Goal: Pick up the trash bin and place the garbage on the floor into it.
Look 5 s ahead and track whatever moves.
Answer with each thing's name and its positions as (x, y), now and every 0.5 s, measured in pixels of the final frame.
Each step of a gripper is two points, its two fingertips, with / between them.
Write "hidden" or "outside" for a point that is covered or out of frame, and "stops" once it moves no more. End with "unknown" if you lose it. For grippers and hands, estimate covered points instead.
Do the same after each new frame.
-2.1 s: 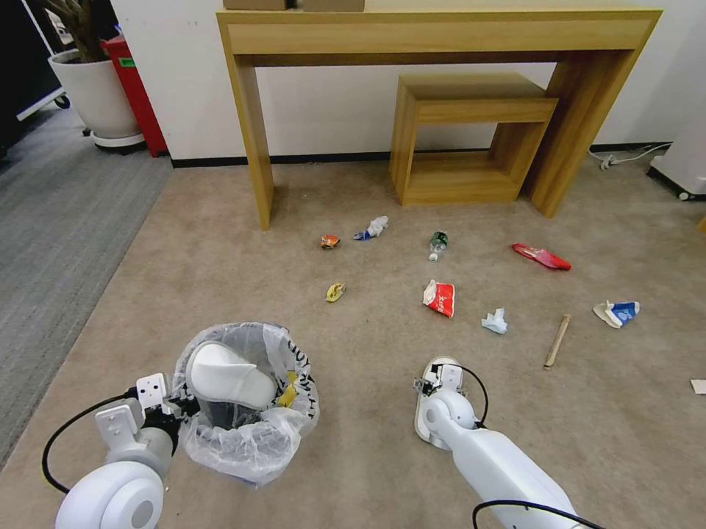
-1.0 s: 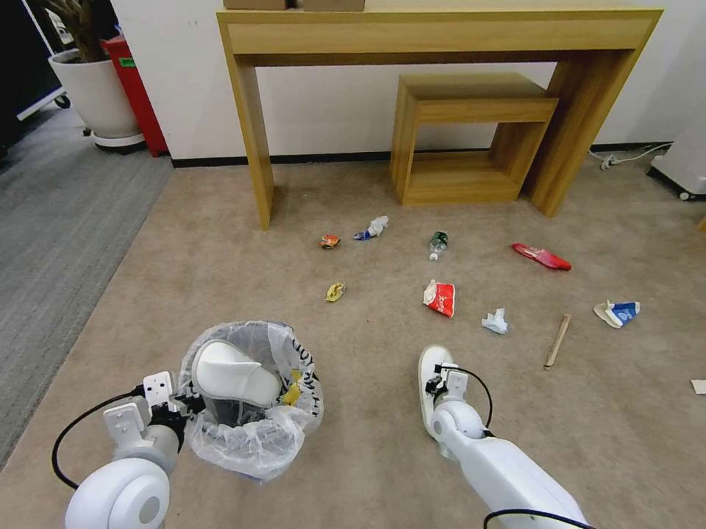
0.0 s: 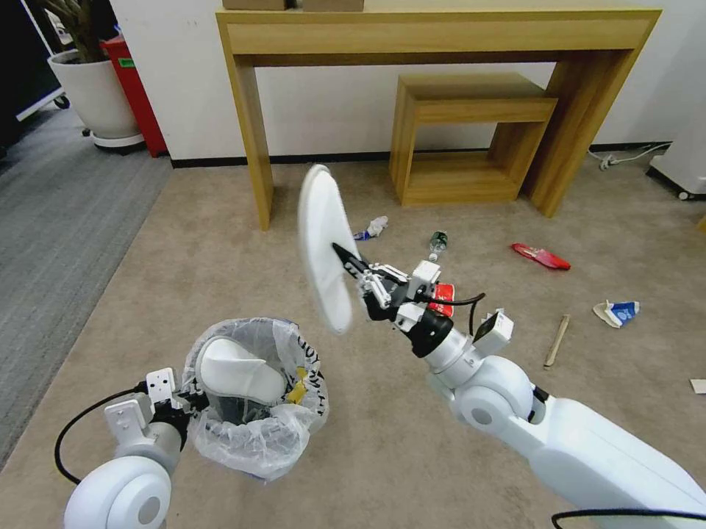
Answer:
trash bin with plastic liner: (256, 397) (255, 398) (255, 400) (254, 399) (254, 399) (254, 398) (247, 403) (244, 404) stops
white slipper: (328, 247) (274, 292) (219, 337) (222, 348) (225, 359) (228, 369) (227, 377) (225, 379) (224, 378) (222, 377) (216, 378)
robot's left gripper: (201, 378)/(202, 378) (200, 379)/(200, 379) (196, 380)/(197, 380) (195, 380)/(196, 380) (195, 377)/(196, 377) (194, 378)/(195, 377) (185, 384)/(186, 384) (190, 385)/(191, 385) (187, 380)/(188, 380) (181, 384)/(181, 384) (177, 386)/(178, 385)
robot's right gripper: (331, 248)/(331, 248) (253, 306)/(253, 306) (226, 336)/(226, 336) (206, 361)/(206, 361) (220, 359)/(219, 360) (228, 346)/(215, 377) (283, 264)/(246, 304) (437, 192)/(393, 199) (544, 216)/(494, 214) (563, 249)/(510, 246) (547, 267)/(495, 265)

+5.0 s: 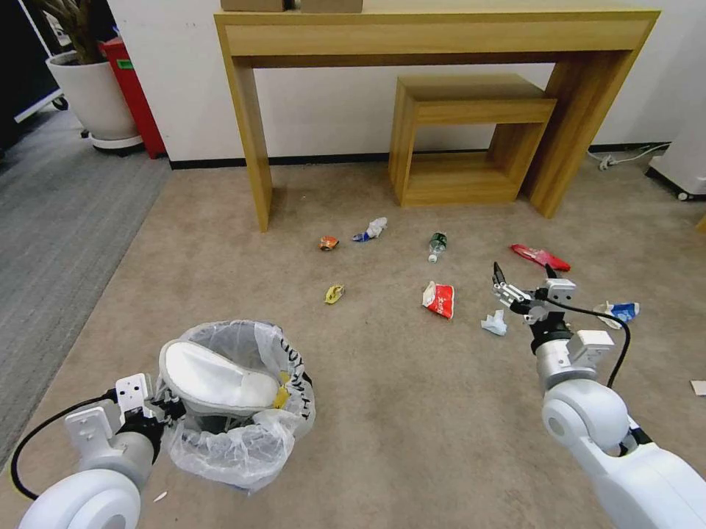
crushed red paper cup: (439, 299) (445, 321) (449, 334) (452, 341) (457, 343) (474, 343) (503, 344) (507, 359) (511, 374) (525, 409) (525, 408)
crumpled yellow wrapper: (334, 294) (333, 315) (334, 327) (334, 334) (339, 335) (356, 335) (384, 335) (384, 349) (384, 364) (387, 399) (387, 397)
robot's right gripper: (547, 267)/(495, 265) (542, 268)/(491, 266) (539, 267)/(488, 265) (540, 263)/(489, 261) (541, 263)/(493, 260) (537, 263)/(489, 260) (533, 261)/(486, 260) (531, 261)/(489, 260) (530, 264)/(487, 263) (533, 268)/(483, 265) (534, 274)/(485, 270)

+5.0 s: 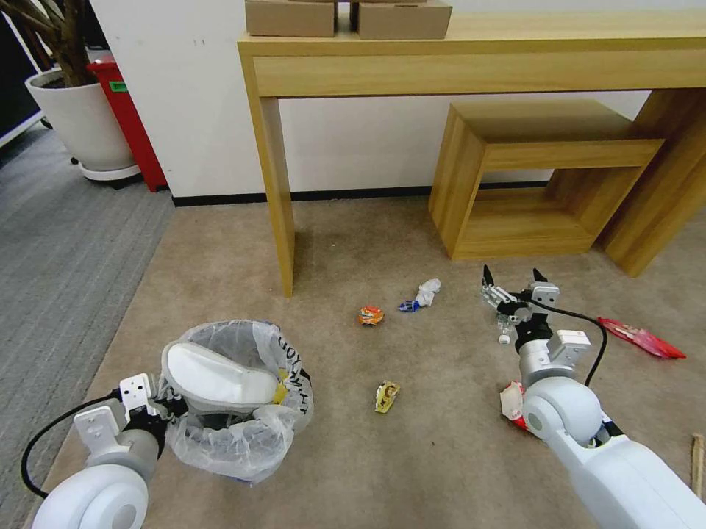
trash bin with plastic liner: (238, 400) (240, 398) (243, 397) (242, 398) (242, 398) (241, 399) (243, 399) (245, 399) (244, 399) (248, 399) (253, 399)
white slipper: (218, 377) (221, 376) (223, 375) (223, 376) (223, 377) (221, 378) (223, 378) (225, 378) (224, 378) (228, 378) (233, 378)
crushed red paper cup: (525, 408) (525, 408) (525, 408) (525, 408) (525, 408) (525, 408) (525, 408) (523, 401) (516, 384) (437, 290) (357, 280)
robot's right gripper: (534, 274)/(485, 270) (538, 292)/(491, 284) (558, 320)/(509, 311) (562, 361)/(514, 352) (579, 394)/(531, 389) (546, 402)/(505, 400) (545, 402)/(516, 401) (532, 404)/(524, 403) (513, 375)/(513, 375) (454, 283)/(453, 283) (370, 288)/(369, 288)

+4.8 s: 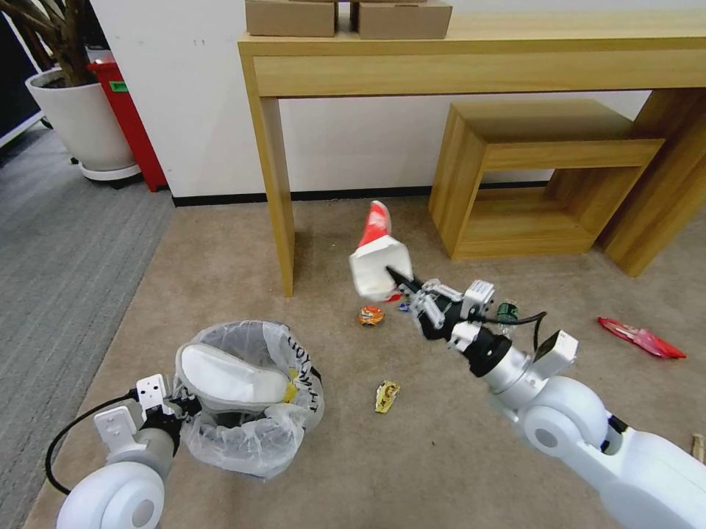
white slipper: (231, 378) (237, 379) (233, 385) (228, 382) (229, 382) (229, 385) (229, 386) (229, 389) (229, 391) stops
crushed red paper cup: (381, 256) (321, 317) (250, 352) (240, 365) (244, 369) (243, 371) (246, 374) (250, 379) (254, 384) (256, 388) (260, 391)
robot's right gripper: (415, 264)/(415, 264) (334, 330)/(334, 330) (269, 359)/(269, 359) (256, 370)/(255, 370) (258, 376)/(258, 377) (251, 382)/(251, 382) (258, 371)/(250, 384) (268, 340)/(238, 376) (362, 236)/(319, 251) (488, 245)/(444, 241) (523, 274)/(478, 265)

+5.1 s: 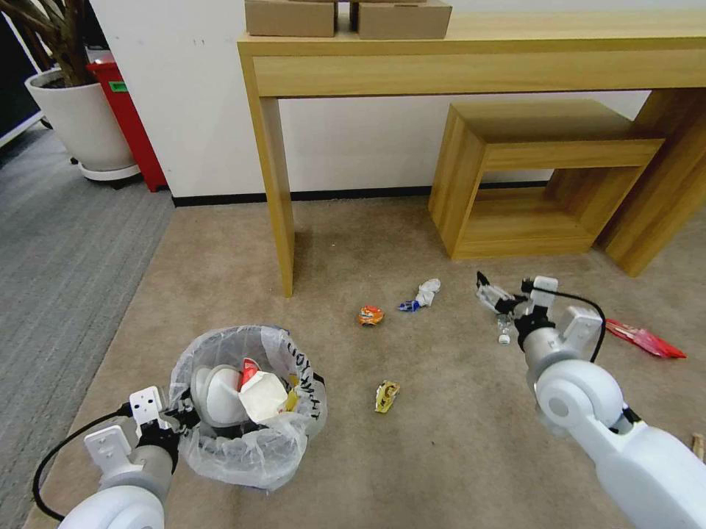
crumpled yellow wrapper: (387, 397) (387, 397) (387, 397) (387, 397) (387, 397) (388, 397) (389, 381) (379, 320) (328, 277) (264, 313) (237, 347)
robot's right gripper: (525, 281)/(479, 272) (494, 347)/(452, 335) (442, 391)/(403, 378) (414, 398)/(379, 386) (413, 400)/(380, 390) (405, 399)/(383, 394) (394, 398)/(394, 398) (399, 325)/(399, 325) (351, 270)/(350, 270) (277, 309)/(277, 309) (238, 349)/(238, 349)

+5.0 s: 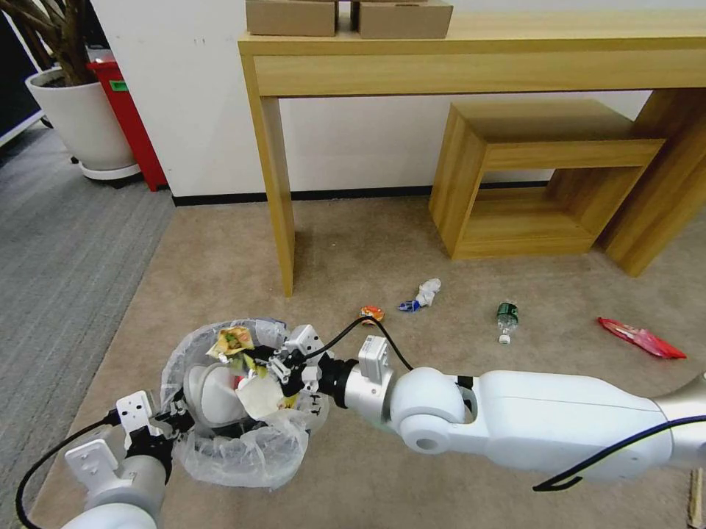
crumpled yellow wrapper: (235, 349) (248, 361) (244, 363) (241, 362) (240, 360) (238, 359) (241, 356) (244, 354) (246, 353) (244, 354) (241, 357)
robot's right gripper: (239, 351)/(239, 351) (257, 355)/(257, 355) (262, 359)/(252, 369) (266, 347)/(232, 379) (262, 336)/(219, 376) (298, 259)/(251, 282) (359, 224)/(315, 233) (485, 207)/(440, 201) (537, 244)/(488, 237) (552, 260)/(501, 252) (559, 272)/(507, 264)

